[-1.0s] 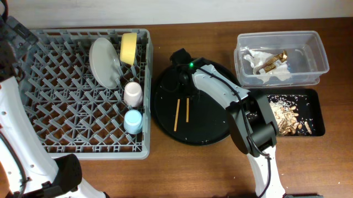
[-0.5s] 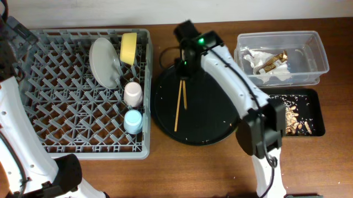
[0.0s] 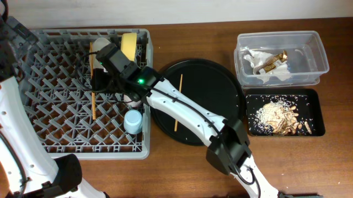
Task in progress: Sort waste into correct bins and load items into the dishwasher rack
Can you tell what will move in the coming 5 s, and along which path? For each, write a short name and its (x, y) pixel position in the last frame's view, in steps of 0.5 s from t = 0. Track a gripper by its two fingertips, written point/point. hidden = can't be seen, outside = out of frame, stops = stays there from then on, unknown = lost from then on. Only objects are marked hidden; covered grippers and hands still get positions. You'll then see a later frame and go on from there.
wooden chopstick: (93, 81) (106, 95) (116, 106) stops
wooden chopstick: (179, 103) (179, 103) (179, 103) (160, 93) (110, 73) (114, 101) stops
robot's left gripper: outside/(18, 38) outside/(18, 38) outside/(18, 38) outside/(18, 38) outside/(18, 38) outside/(18, 38) outside/(18, 38) outside/(18, 38) outside/(17, 38) outside/(27, 39) (56, 93)/(92, 89)
robot's right gripper: (92, 82)/(92, 82) (131, 74)/(140, 73) (177, 102)/(186, 101) (184, 105)/(184, 105) (103, 77)/(103, 77) (111, 84)/(123, 79) (228, 82)/(259, 68) (248, 80)/(282, 74) (239, 123)/(268, 117) stops

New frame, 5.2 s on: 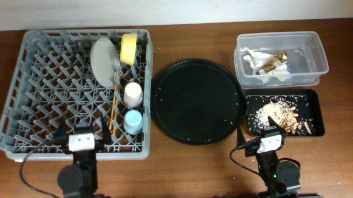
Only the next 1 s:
robot's left gripper: (65, 116)/(99, 112) (76, 129)/(107, 126) (76, 129)/(107, 126)

